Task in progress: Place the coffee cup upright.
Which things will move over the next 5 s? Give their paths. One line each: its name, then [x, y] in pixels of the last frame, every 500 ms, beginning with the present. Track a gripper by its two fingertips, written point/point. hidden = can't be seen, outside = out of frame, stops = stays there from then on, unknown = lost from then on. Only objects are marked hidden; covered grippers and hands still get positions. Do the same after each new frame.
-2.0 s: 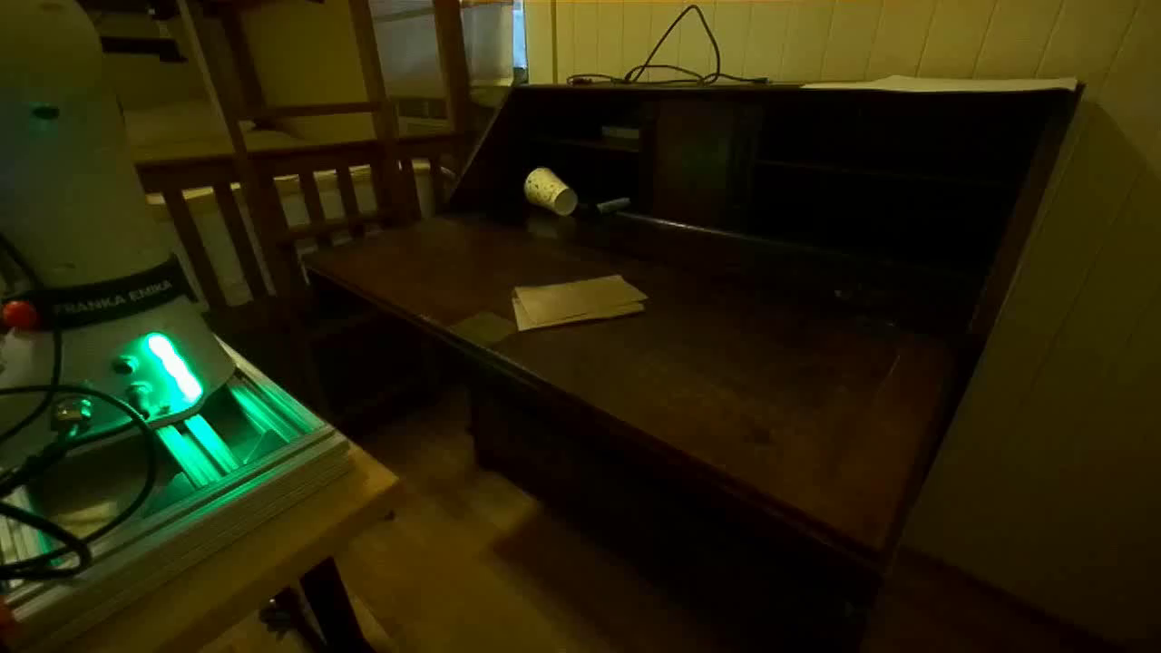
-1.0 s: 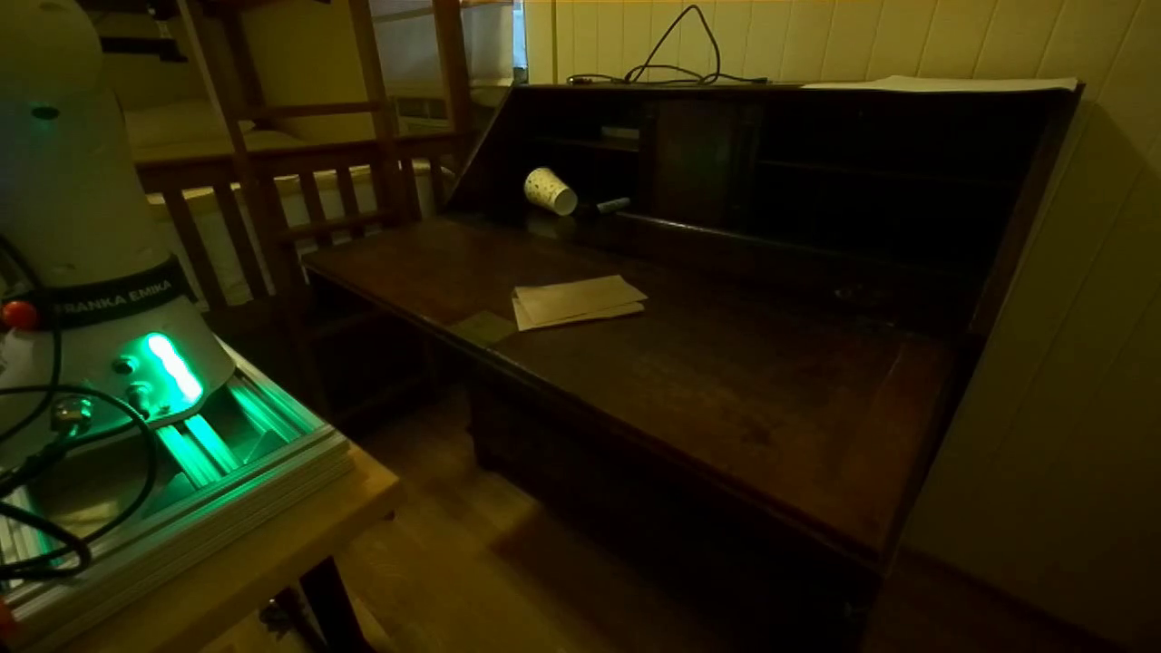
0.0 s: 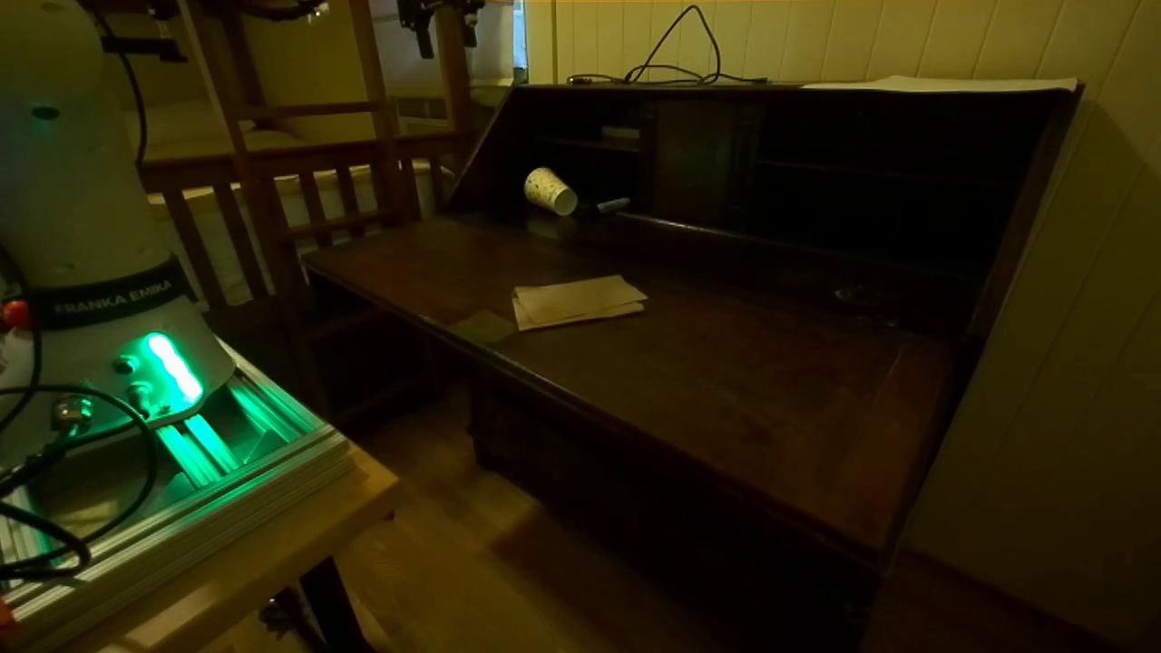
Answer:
gripper: [472, 45]/[433, 57] [475, 45]/[438, 57] [507, 86]/[474, 98] [514, 104]/[479, 114] [514, 103]/[480, 114] [506, 107]/[476, 120] [503, 110]/[476, 123] [505, 117]/[478, 130] [523, 133]/[504, 148] [530, 135]/[512, 150] [539, 148]/[523, 160]

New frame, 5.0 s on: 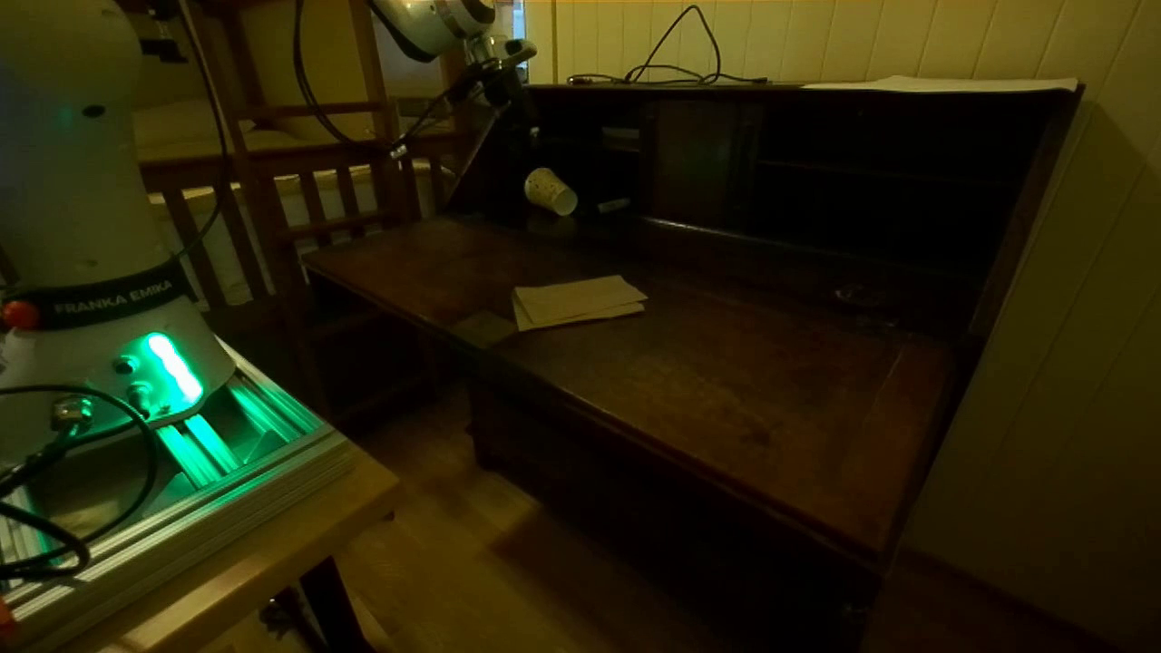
white patterned paper coffee cup: [550, 190] [550, 190] [550, 190] [550, 192] [554, 191] [531, 163] [501, 144] [475, 152] [481, 143] [471, 133] [468, 127]
gripper: [539, 148]/[523, 160] [558, 154]/[541, 162] [554, 160]/[535, 164] [547, 178]/[530, 180] [549, 186]/[541, 189] [527, 159]/[526, 159] [487, 141]/[487, 140] [459, 154]/[459, 154] [460, 145]/[461, 145] [446, 135]/[447, 135] [442, 130]/[443, 129]

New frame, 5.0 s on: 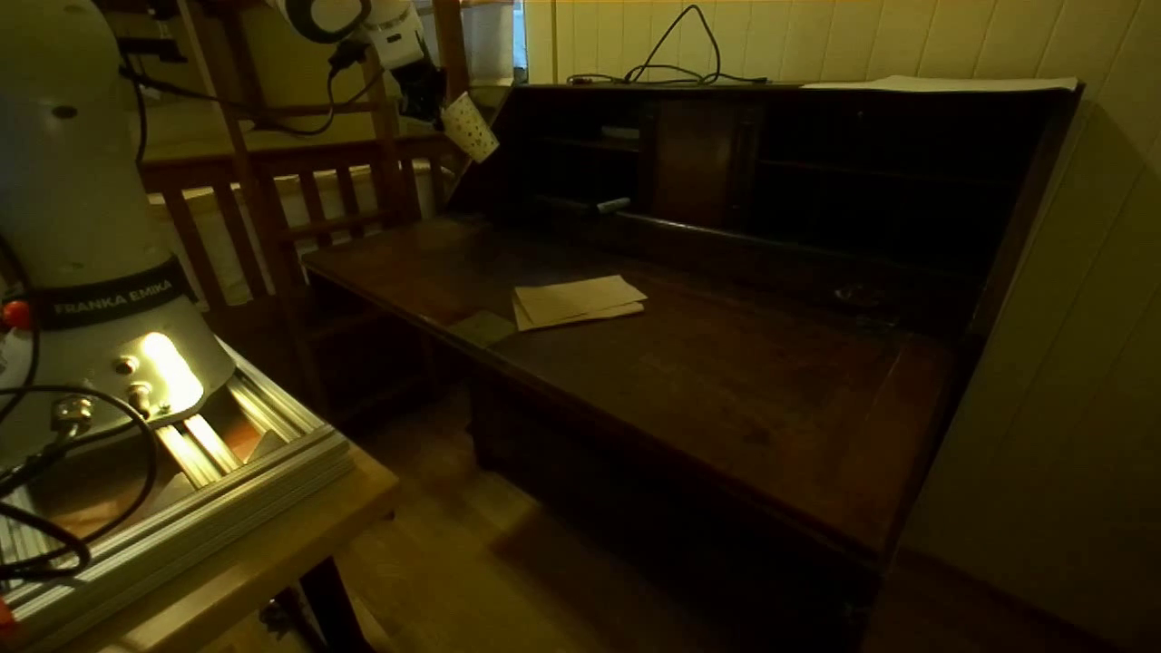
white patterned paper coffee cup: [468, 127] [471, 57] [497, 99] [504, 118] [507, 133] [510, 149] [513, 171] [513, 177] stops
gripper: [442, 130]/[443, 129] [443, 53]/[444, 52] [473, 86]/[474, 85] [469, 94]/[470, 93] [488, 96]/[490, 96] [490, 137]/[492, 137] [493, 157]/[494, 157] [491, 161]/[492, 161] [494, 165]/[495, 164] [501, 164]/[502, 164] [494, 166]/[508, 161]

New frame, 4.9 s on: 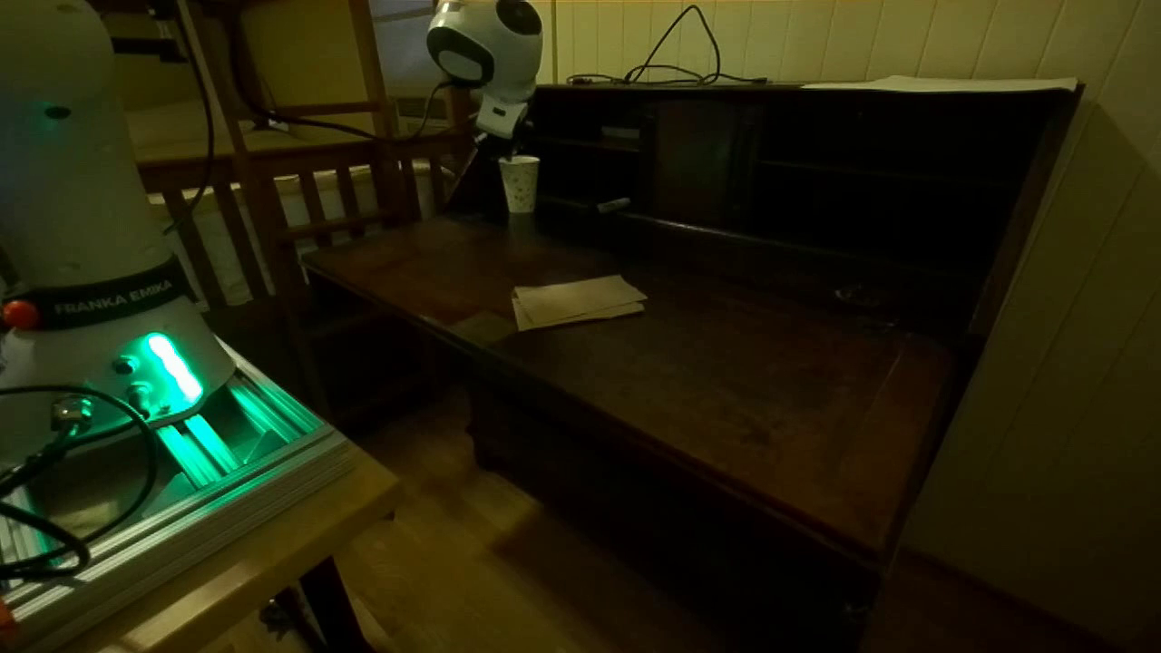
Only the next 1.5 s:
gripper: [495, 166]/[507, 162] [489, 159]/[519, 149] [478, 149]/[518, 135] [405, 185]/[453, 181]

